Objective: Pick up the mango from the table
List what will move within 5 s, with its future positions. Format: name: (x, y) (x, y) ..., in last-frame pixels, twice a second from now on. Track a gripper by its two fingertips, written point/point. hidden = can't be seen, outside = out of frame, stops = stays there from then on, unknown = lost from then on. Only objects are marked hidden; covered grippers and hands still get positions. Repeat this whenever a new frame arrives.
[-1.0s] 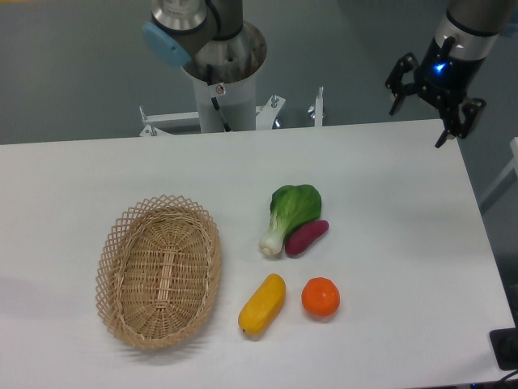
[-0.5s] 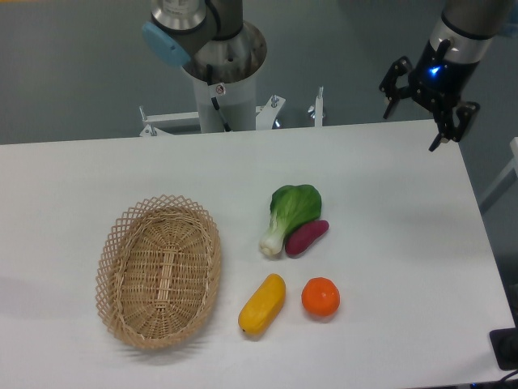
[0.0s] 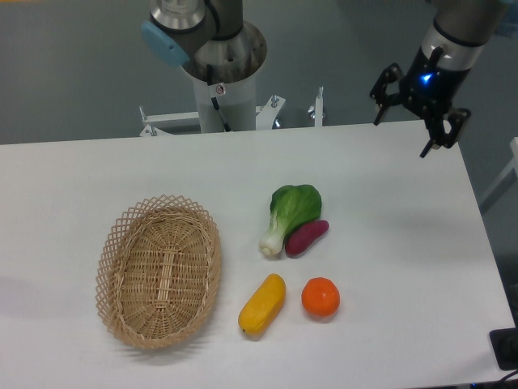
yellow mango: (262, 305) (262, 305) (262, 305) (262, 305) (262, 305) (262, 305) (259, 305) (258, 308) (283, 310) (323, 266) (359, 200)
gripper: (421, 155)/(379, 125) (393, 201)/(349, 174) (343, 265)/(299, 241) (311, 286)/(272, 262) (294, 293)/(258, 269) (284, 301)/(249, 277) (277, 307)/(244, 285) (270, 308)/(249, 294) (298, 313)/(275, 301) (338, 273)/(313, 261) (377, 200)/(352, 187)

